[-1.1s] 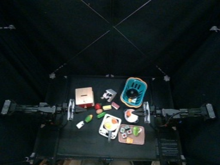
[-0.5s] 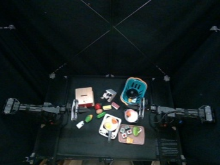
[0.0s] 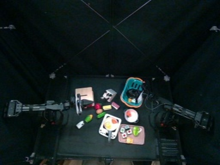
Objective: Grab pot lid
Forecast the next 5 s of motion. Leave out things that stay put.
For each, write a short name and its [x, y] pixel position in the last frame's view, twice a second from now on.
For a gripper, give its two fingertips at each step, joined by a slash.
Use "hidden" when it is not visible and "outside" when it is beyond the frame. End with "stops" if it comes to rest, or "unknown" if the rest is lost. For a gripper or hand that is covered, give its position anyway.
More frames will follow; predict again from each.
robot's left gripper: [92, 103]/[92, 103] [91, 101]/[91, 101] [91, 100]/[91, 100] [91, 101]/[91, 101] [90, 100]/[90, 100] [90, 100]/[90, 100] [90, 100]/[90, 100] [90, 100]/[90, 100] [90, 100]/[90, 100] [87, 96]/[87, 96] [85, 94]/[85, 94]

